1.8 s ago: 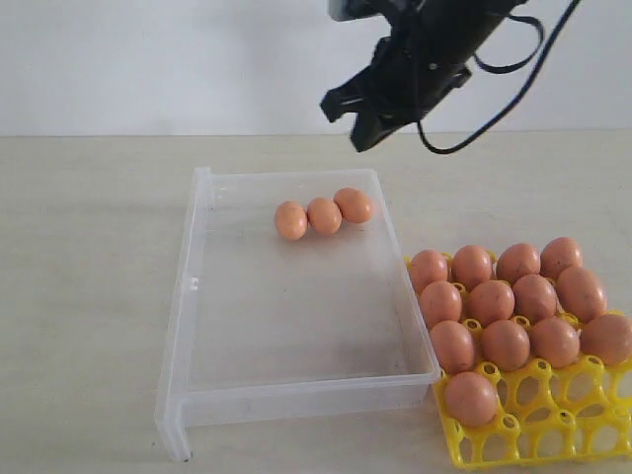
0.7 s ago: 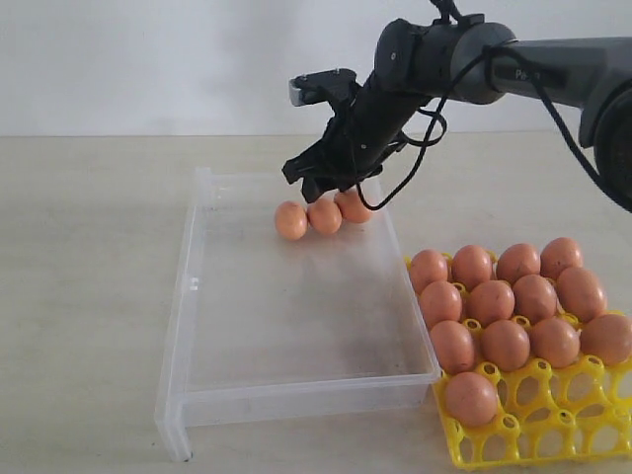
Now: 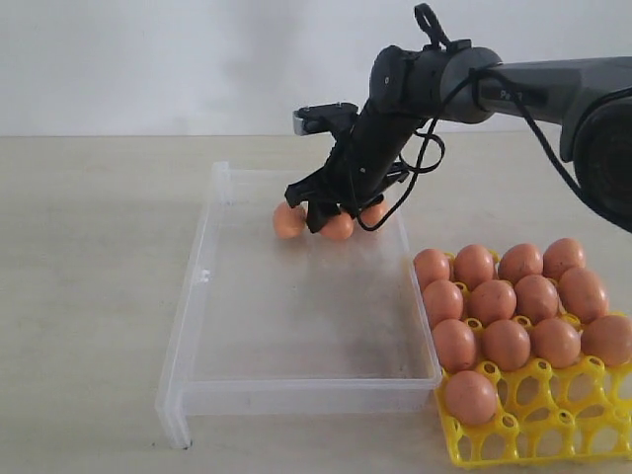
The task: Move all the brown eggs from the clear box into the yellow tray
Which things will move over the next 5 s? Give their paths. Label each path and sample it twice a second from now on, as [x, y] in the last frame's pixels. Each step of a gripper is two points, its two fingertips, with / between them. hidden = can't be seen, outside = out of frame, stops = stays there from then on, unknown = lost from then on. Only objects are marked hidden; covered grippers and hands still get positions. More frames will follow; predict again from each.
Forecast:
brown egg: [336, 224] [343, 169] hidden hidden [554, 91] [495, 150] [479, 261] [508, 318] [517, 345] [521, 369] [525, 389]
brown egg: [288, 220] [312, 228] [361, 259] [380, 272] stops
robot's right gripper: [313, 224]/[339, 217] [315, 171]/[343, 162] [373, 167]/[408, 159] outside outside/[630, 12] [475, 157]/[485, 147] [446, 235]/[449, 204] [489, 322]/[496, 291] [507, 346]/[525, 327] [496, 367]/[511, 350] [493, 368]/[510, 348]

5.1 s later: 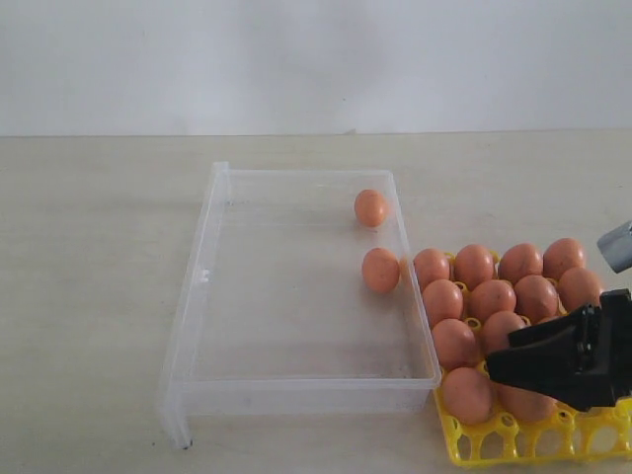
brown egg: [380, 271] [380, 271] [380, 271] [380, 271] [380, 271] [380, 271] [380, 271] [380, 271] [369, 270] [355, 269] hidden
robot's right gripper: [491, 366]/[511, 343] [489, 268]/[492, 267] [387, 54]/[388, 54] [450, 125]/[450, 125] [346, 185]/[365, 175] [338, 232]/[373, 220] [345, 238]/[380, 228] [352, 252]/[387, 241] [361, 291]/[396, 280] [332, 279]/[362, 268] [482, 88]/[523, 94]

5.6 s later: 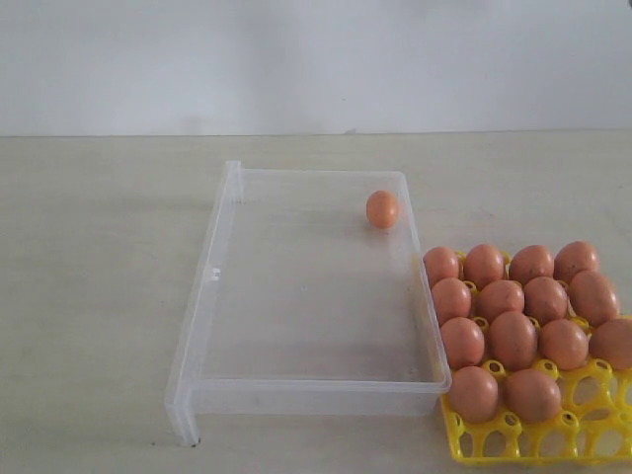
brown egg: hidden [560, 110] [589, 172] [587, 276] [589, 340] [595, 343] [596, 344] [592, 342] [589, 358] [586, 375] [586, 380]
robot's right gripper: outside [547, 86]/[558, 91] [563, 163]/[578, 145] [549, 326]/[569, 308] [564, 328]/[589, 321] [567, 328]/[594, 324] [568, 327]/[597, 326] [566, 325]/[594, 327] [556, 350]/[583, 355] [559, 352]/[586, 356] [556, 337]/[582, 332]

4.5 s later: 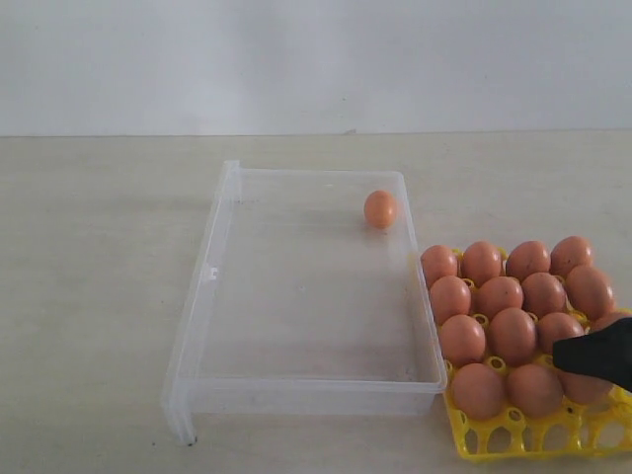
brown egg: [380, 209] [378, 209] [378, 209] [378, 209] [378, 209] [378, 209] [378, 209] [379, 208] [379, 207] [354, 195] hidden
robot's right gripper: [559, 352]/[586, 356] [556, 337]/[582, 332] [548, 235]/[567, 238] [450, 21]/[450, 21] [503, 100]/[504, 99] [310, 142]/[315, 140] [303, 169]/[339, 159] [344, 209]/[380, 196] [352, 198]/[387, 186] [358, 219]/[387, 210] [306, 171]/[340, 169]

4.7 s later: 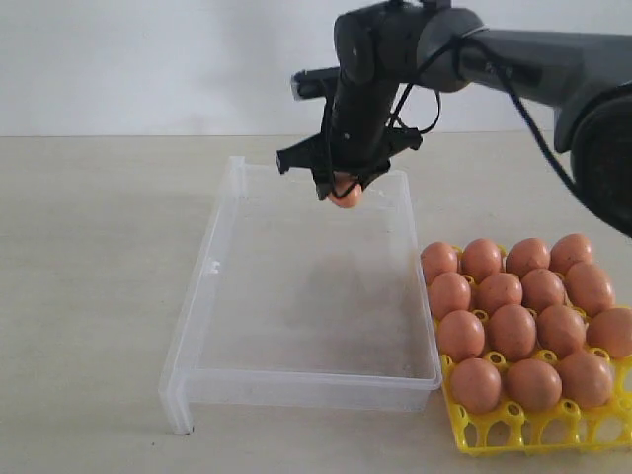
brown egg: [344, 191] hidden hidden hidden hidden [614, 212] [624, 267] [630, 311] hidden [630, 371] [630, 377]
robot's right gripper: [325, 195]/[357, 188] [343, 186]/[377, 182] outside outside [502, 109]/[514, 113] [581, 202]/[596, 189] [600, 280]/[619, 269] [627, 306]/outside [625, 347]/outside [615, 341]/outside [630, 297]/outside

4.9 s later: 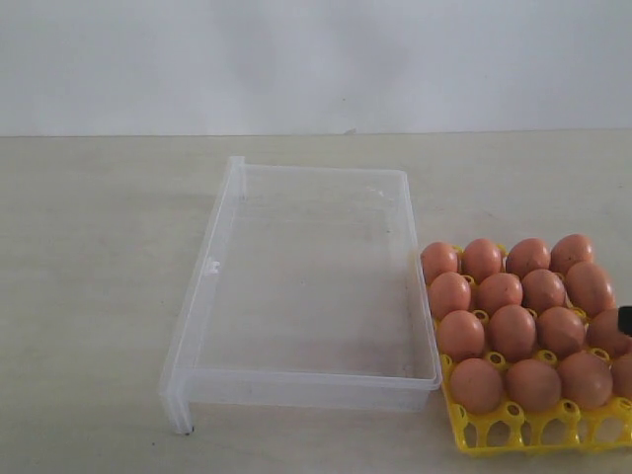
robot's right gripper: [622, 320]/outside outside outside outside outside outside outside outside outside outside outside

